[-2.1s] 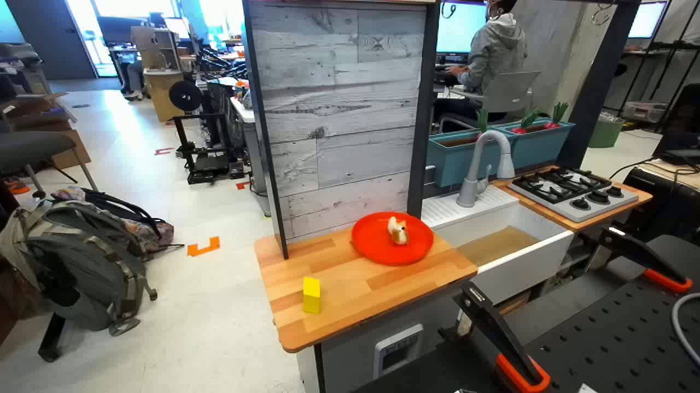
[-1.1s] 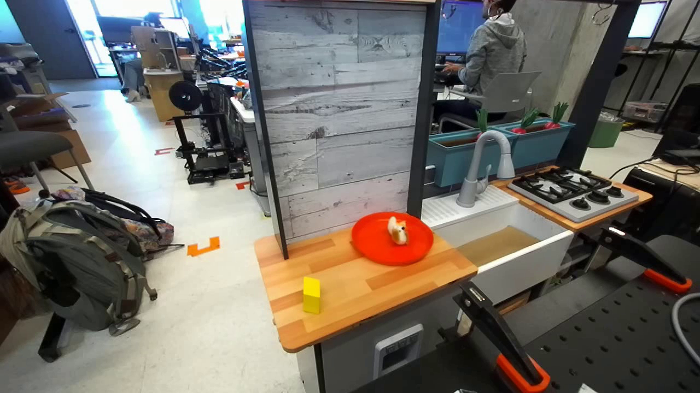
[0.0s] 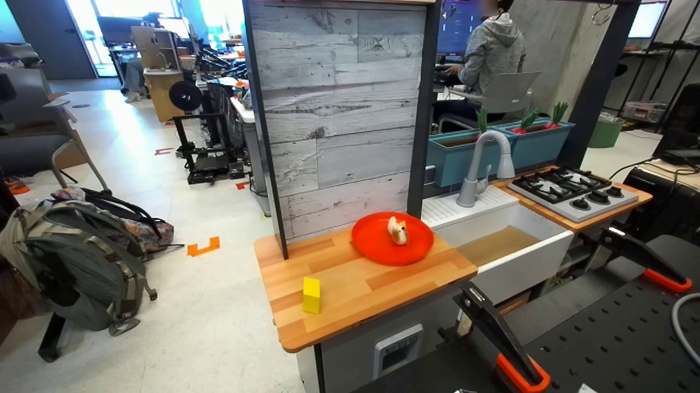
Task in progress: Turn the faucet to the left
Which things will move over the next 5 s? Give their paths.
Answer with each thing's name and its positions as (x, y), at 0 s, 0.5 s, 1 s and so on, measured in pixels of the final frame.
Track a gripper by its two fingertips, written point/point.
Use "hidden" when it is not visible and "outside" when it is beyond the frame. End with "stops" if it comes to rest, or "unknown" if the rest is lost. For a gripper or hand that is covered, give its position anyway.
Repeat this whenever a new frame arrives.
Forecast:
gripper: outside (612, 25)/(535, 22) (593, 59)/(528, 55) (591, 57)/(527, 52) (567, 66)/(511, 66) (550, 86)/(503, 89) (545, 107)/(503, 111) (530, 133)/(492, 139) (519, 149)/(496, 153) (513, 154)/(504, 156) (510, 153)/(500, 154)

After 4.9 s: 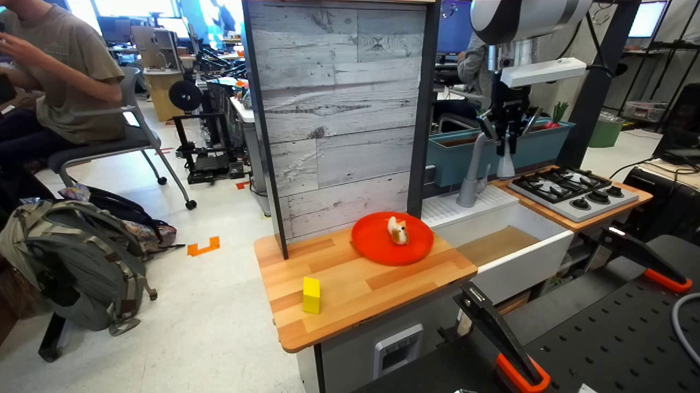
gray toy faucet: (486, 165) (482, 165) (479, 165) (479, 165) (479, 166) (478, 166) (474, 166) (472, 166) stops
gripper: (511, 153)/(502, 155) (506, 152)/(496, 154) (499, 153)/(489, 154) (501, 157)/(491, 157) (499, 158)/(489, 157) (498, 157)/(487, 157) (484, 156)/(474, 155) (480, 155)/(470, 153) (470, 153)/(461, 151) (466, 152)/(457, 150) (463, 151)/(454, 149)

